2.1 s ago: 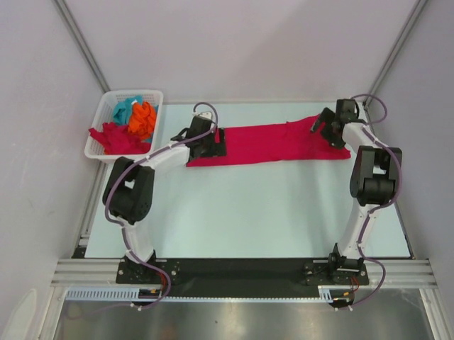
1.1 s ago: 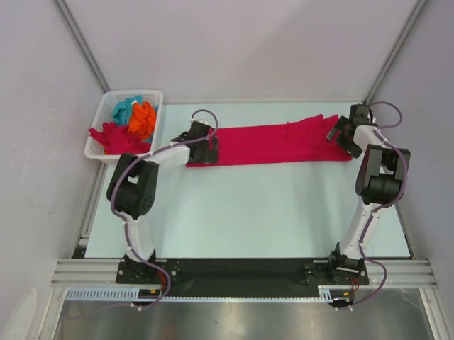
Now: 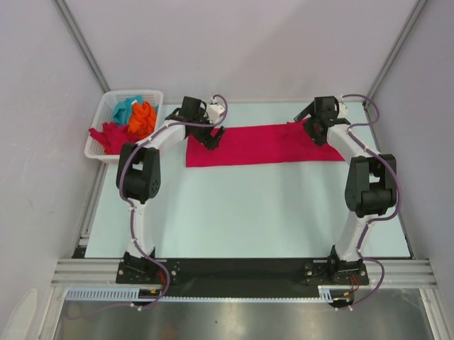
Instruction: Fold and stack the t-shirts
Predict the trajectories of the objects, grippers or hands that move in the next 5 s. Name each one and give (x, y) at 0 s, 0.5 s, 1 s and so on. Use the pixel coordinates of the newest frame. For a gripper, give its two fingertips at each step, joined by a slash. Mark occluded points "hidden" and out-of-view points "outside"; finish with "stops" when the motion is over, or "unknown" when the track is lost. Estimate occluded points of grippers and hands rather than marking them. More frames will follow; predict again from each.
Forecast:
crimson t-shirt: (271, 143) (271, 143) (271, 143) (271, 143) (271, 143) (271, 143) (265, 154) (261, 164) (260, 168) stops
robot's left gripper: (205, 133)/(218, 146) (184, 151)/(204, 142) (181, 163)/(191, 151) (185, 169)/(190, 160) (186, 170)/(190, 162) (187, 165)/(187, 165) (190, 188)/(190, 188) (206, 226)/(210, 221) (201, 151)/(222, 145) (242, 141)/(260, 151) (208, 176)/(224, 190)
robot's right gripper: (298, 122)/(312, 138) (306, 132)/(320, 149) (311, 133)/(324, 150) (310, 134)/(322, 151) (315, 134)/(326, 151) (314, 134)/(326, 151) (314, 133)/(327, 150) (314, 134)/(328, 150) (318, 133)/(333, 149) (313, 132)/(328, 147) (307, 133)/(322, 147)

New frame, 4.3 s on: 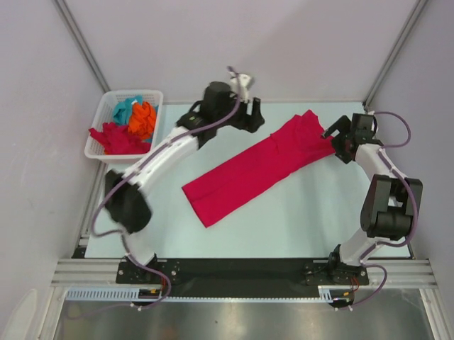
crimson t-shirt: (260, 168) (258, 170) (257, 172) (255, 175) (252, 184) stops
robot's left gripper: (246, 113)/(263, 121) (212, 171)/(228, 185) (208, 183)/(225, 194) (214, 204)/(235, 213) (230, 231)/(253, 237) (228, 234)/(252, 236) (220, 129)/(241, 127) (239, 129)/(251, 128) (236, 128)/(247, 128) (239, 133)/(247, 132) (243, 133)/(243, 133)
robot's right gripper: (321, 136)/(335, 153) (306, 130)/(322, 144) (303, 131)/(319, 143) (286, 120)/(303, 130) (251, 118)/(268, 127) (248, 119)/(265, 127) (274, 68)/(294, 77) (284, 106)/(304, 114) (289, 113)/(309, 122) (293, 116)/(313, 125) (296, 119)/(316, 128)

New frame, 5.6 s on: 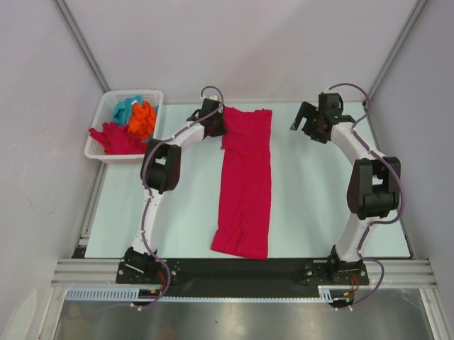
crimson t-shirt: (245, 184) (244, 184) (243, 183) (243, 183) (243, 183) (244, 183) (244, 183) (245, 183) (245, 183) (244, 171) (243, 159)
robot's left gripper: (225, 133)/(225, 133) (215, 132)/(226, 130) (194, 148)/(211, 144) (201, 229)/(213, 226) (207, 245)/(215, 242) (207, 245)/(217, 242) (210, 250)/(217, 247) (217, 251)/(219, 251) (218, 251)/(218, 251) (224, 222)/(224, 222) (216, 187)/(216, 187)
robot's right gripper: (291, 128)/(311, 137) (274, 139)/(293, 146) (271, 187)/(289, 194) (265, 236)/(280, 241) (262, 252)/(269, 256) (264, 254)/(264, 254) (271, 254)/(271, 254) (271, 254)/(271, 254) (271, 254)/(271, 254) (271, 231)/(271, 231) (270, 188)/(270, 188)

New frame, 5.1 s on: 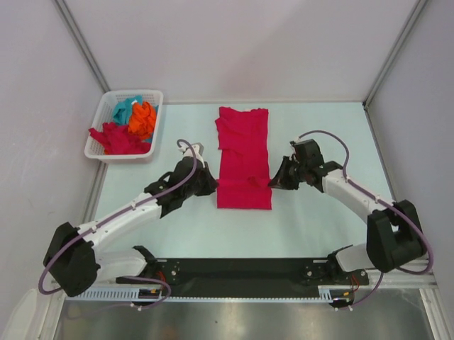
crimson t-shirt: (243, 159) (243, 157) (243, 154) (243, 154) (243, 154) (243, 154) (243, 154) (243, 155) (241, 168) (242, 192) (243, 184)
robot's left gripper: (217, 183)/(217, 183) (221, 171)/(221, 171) (221, 169)/(221, 169) (221, 163)/(221, 163) (207, 139)/(229, 136) (205, 195)/(220, 191) (214, 202)/(225, 198) (219, 197)/(222, 196) (217, 215)/(217, 215) (208, 237)/(208, 237) (206, 207)/(206, 207)
robot's right gripper: (270, 185)/(270, 185) (267, 172)/(267, 172) (267, 164)/(267, 164) (265, 164)/(266, 164) (260, 131)/(276, 139) (263, 188)/(281, 194) (265, 194)/(278, 199) (267, 195)/(270, 196) (269, 216)/(269, 216) (270, 246)/(270, 246) (271, 217)/(271, 217)

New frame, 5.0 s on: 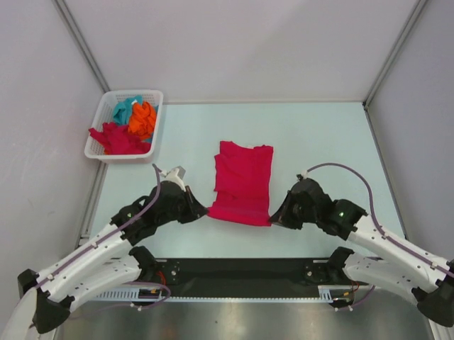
crimson t-shirt: (243, 184) (245, 174) (245, 171) (245, 170) (245, 167) (246, 161) (246, 157) stops
robot's left gripper: (206, 210)/(206, 210) (215, 173)/(215, 173) (219, 153)/(219, 153) (220, 156)/(220, 156) (222, 143)/(222, 143) (220, 139)/(220, 139) (209, 141)/(224, 134) (218, 109)/(222, 107) (229, 143)/(230, 142) (220, 136)/(222, 135) (194, 119)/(213, 113)
robot's right gripper: (270, 220)/(270, 220) (278, 174)/(278, 174) (272, 152)/(272, 152) (267, 150)/(267, 150) (270, 143)/(270, 143) (268, 135)/(268, 135) (257, 124)/(272, 131) (262, 105)/(264, 106) (258, 135)/(259, 135) (258, 125)/(260, 126) (271, 106)/(290, 111)

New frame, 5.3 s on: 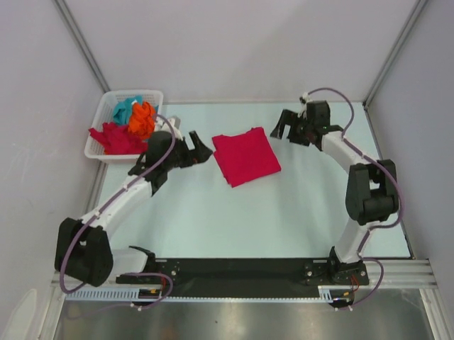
robot's left gripper: (191, 155)/(211, 150) (182, 164)/(202, 161) (179, 159)/(200, 157) (177, 157)/(198, 155) (166, 151)/(185, 145) (156, 155)/(177, 149) (158, 155)/(179, 150) (163, 157)/(183, 153) stops
robot's right gripper: (271, 135)/(290, 140) (262, 160)/(280, 165) (245, 172)/(264, 174) (257, 171)/(278, 174) (264, 154)/(282, 158) (236, 143)/(255, 146) (257, 146)/(274, 151) (254, 152)/(269, 155) (255, 153)/(271, 156) (254, 149)/(269, 152) (257, 150)/(264, 151)

